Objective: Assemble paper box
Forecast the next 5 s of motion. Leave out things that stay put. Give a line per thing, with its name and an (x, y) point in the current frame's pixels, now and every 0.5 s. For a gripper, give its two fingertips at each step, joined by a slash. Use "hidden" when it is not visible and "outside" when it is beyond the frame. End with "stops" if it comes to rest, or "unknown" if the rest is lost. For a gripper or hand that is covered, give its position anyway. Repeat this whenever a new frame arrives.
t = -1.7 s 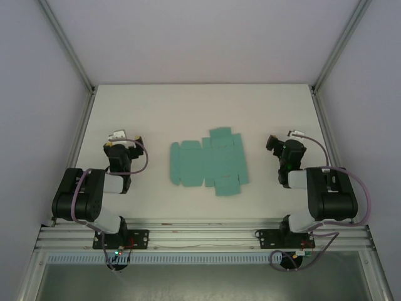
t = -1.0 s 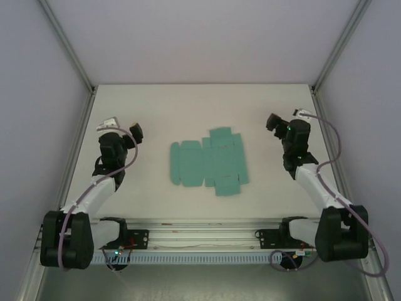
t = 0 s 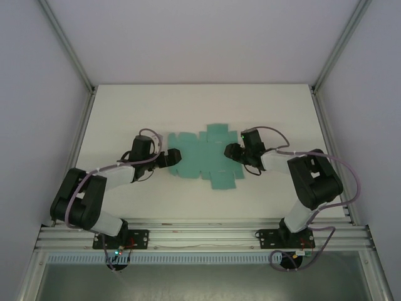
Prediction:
teal paper box: (207, 156) (208, 154) (210, 139) (208, 132) (208, 138) (211, 151) (202, 160) (195, 166) (198, 166) stops
robot's left gripper: (165, 156)/(181, 155) (181, 152)/(182, 152) (183, 135)/(184, 135) (176, 131)/(177, 131) (174, 135)/(174, 135) (151, 149)/(167, 145) (173, 141)/(186, 137) (181, 122)/(195, 118) (181, 130)/(191, 128) (183, 135)/(199, 137) (183, 139)/(201, 140)
robot's right gripper: (223, 153)/(231, 154) (225, 152)/(232, 153) (237, 139)/(251, 140) (241, 145)/(247, 143) (240, 143)/(241, 143) (234, 152)/(234, 152) (221, 147)/(221, 147) (216, 152)/(216, 152) (217, 146)/(217, 146) (215, 142)/(215, 142) (213, 144)/(213, 144)

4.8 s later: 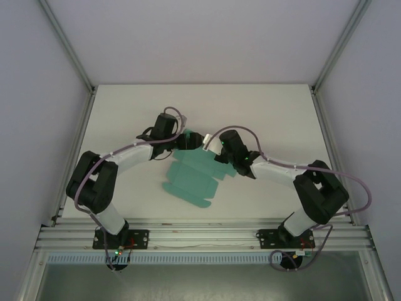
teal paper box: (199, 167) (200, 166) (201, 165) (201, 167) (199, 166) (198, 166) (206, 157) (206, 149) stops
robot's left gripper: (184, 139)/(201, 140) (173, 142)/(191, 142) (153, 150)/(172, 149) (164, 152)/(181, 153) (176, 155)/(188, 157) (180, 154)/(188, 156) (163, 142)/(181, 143) (148, 132)/(167, 127) (170, 132)/(183, 133) (182, 137)/(192, 140) (190, 137)/(196, 140)
robot's right gripper: (213, 144)/(213, 144) (214, 143)/(214, 143) (214, 143)/(214, 143) (214, 144)/(214, 144) (210, 142)/(210, 142) (210, 142)/(210, 142) (212, 133)/(212, 133) (207, 127)/(207, 127) (208, 129)/(208, 129) stops

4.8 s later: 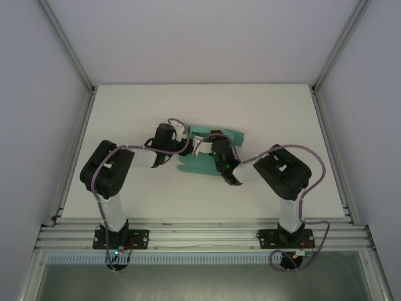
teal paper box: (208, 149) (209, 150) (208, 155) (206, 164) (208, 168) (207, 167) (205, 163) (199, 160) stops
robot's left gripper: (188, 139)/(195, 142) (193, 136)/(195, 137) (196, 139)/(196, 139) (197, 147)/(198, 147) (198, 149)/(200, 150) (197, 144)/(202, 147) (196, 143)/(197, 144) (188, 143)/(189, 143) (190, 147)/(191, 147) (191, 145)/(193, 145) (181, 147)/(191, 148)
robot's right gripper: (209, 130)/(209, 130) (210, 131)/(210, 131) (210, 144)/(215, 129) (212, 132)/(231, 118) (203, 145)/(218, 134) (202, 145)/(215, 133) (209, 147)/(226, 136) (224, 158)/(237, 147) (224, 153)/(224, 153) stops

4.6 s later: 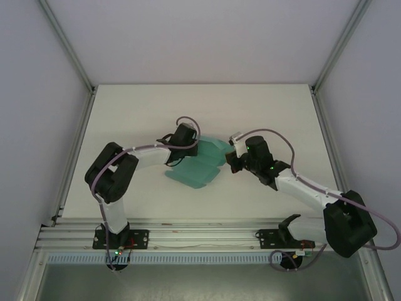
robot's left gripper: (192, 145)/(193, 145) (180, 148)/(191, 149) (185, 145)/(192, 146) (189, 145)/(190, 145) (185, 145)/(187, 146) (185, 145)/(186, 145) (183, 146)/(185, 146) (177, 143)/(178, 143) stops
robot's right gripper: (224, 155)/(224, 155) (223, 155)/(223, 155) (223, 156)/(223, 155) (222, 155)/(222, 155) (224, 153)/(235, 146) (220, 146)/(239, 134) (210, 143)/(229, 133) (225, 149)/(246, 144) (222, 157)/(242, 153) (212, 148)/(232, 142) (211, 149)/(231, 141)

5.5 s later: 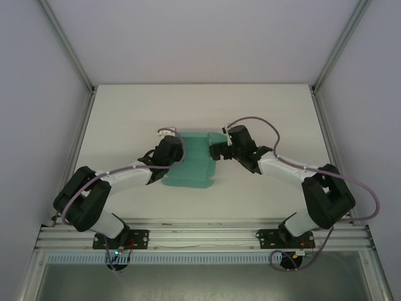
teal paper box: (193, 159) (193, 159) (194, 159) (193, 159) (191, 157) (191, 155) (193, 153) (197, 154) (199, 155) (203, 151) (206, 151)
robot's left gripper: (176, 143)/(177, 143) (176, 143)/(178, 143) (176, 143)/(177, 143) (177, 143)/(179, 143) (177, 142)/(179, 142) (173, 141)/(174, 141) (174, 142)/(175, 142) (175, 145)/(177, 145) (182, 146)/(184, 146) (184, 142)/(186, 143) (190, 142)/(191, 142)
robot's right gripper: (211, 151)/(229, 141) (207, 151)/(226, 141) (231, 144)/(245, 135) (226, 149)/(229, 142) (210, 152)/(212, 146) (200, 144)/(204, 140) (197, 140)/(202, 135) (198, 143)/(205, 138) (204, 150)/(210, 145) (210, 142)/(212, 140) (219, 139)/(219, 139)

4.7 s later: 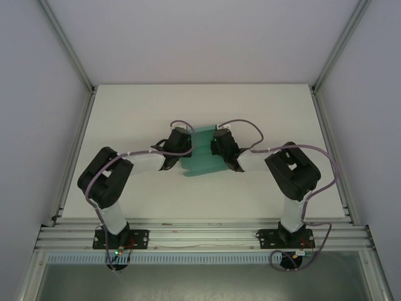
teal paper box: (204, 150) (208, 151) (209, 153) (208, 154) (208, 153) (209, 152) (209, 150) (208, 145) (195, 165) (192, 176) (203, 173)
robot's left gripper: (186, 143)/(187, 143) (191, 141)/(192, 142) (190, 143)/(191, 143) (190, 143)/(191, 143) (189, 143)/(191, 143) (191, 140)/(193, 140) (194, 141)/(195, 141) (190, 133)/(191, 133) (189, 146)/(190, 147) (200, 160)/(200, 161) (203, 153)/(203, 160)
robot's right gripper: (213, 140)/(215, 139) (220, 138)/(221, 138) (216, 144)/(225, 142) (214, 140)/(228, 135) (217, 139)/(219, 139) (222, 139)/(223, 139) (222, 138)/(226, 138) (206, 136)/(226, 131) (232, 139)/(254, 135) (240, 153)/(262, 152) (248, 156)/(271, 156)

